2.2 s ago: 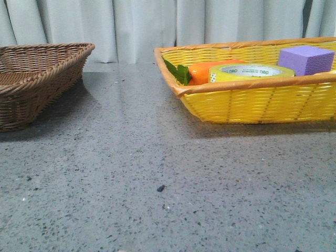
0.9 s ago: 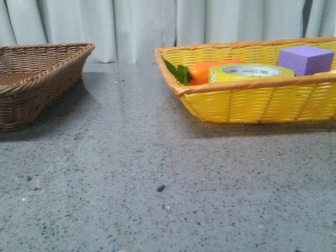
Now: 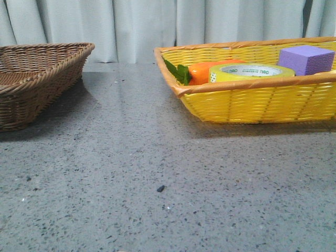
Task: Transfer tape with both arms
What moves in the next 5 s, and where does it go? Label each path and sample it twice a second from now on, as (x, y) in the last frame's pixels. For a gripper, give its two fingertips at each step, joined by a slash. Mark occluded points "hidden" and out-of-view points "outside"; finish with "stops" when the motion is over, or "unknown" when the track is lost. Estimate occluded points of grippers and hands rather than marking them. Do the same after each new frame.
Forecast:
right gripper: outside outside outside outside outside outside outside outside outside (230, 17)/(264, 20) (209, 69)/(241, 70)

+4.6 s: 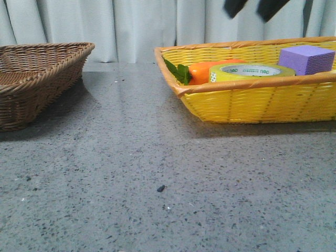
yellow tape roll: (251, 85) (255, 86) (252, 77) (249, 68) (182, 47) (92, 42) (101, 97) (99, 120) (97, 124) stops
right gripper: (230, 17)/(264, 20) (204, 82)/(235, 82) (205, 77)/(229, 76) (206, 71)/(223, 70) (130, 48)/(146, 48) (29, 44)/(50, 44) (46, 113)/(65, 109) (44, 120)/(81, 107) outside outside outside

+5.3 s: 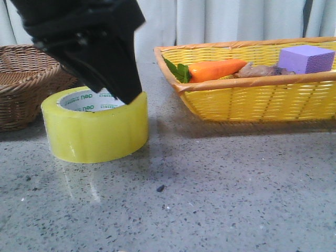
yellow tape roll: (96, 124) (96, 124) (95, 120) (71, 68) (24, 1) (1, 43) (5, 78) stops
left gripper: (132, 101)/(99, 91) (138, 136)/(104, 125) (132, 133)/(111, 125) outside outside (4, 40)/(0, 38) (27, 72)/(8, 70) outside outside outside outside

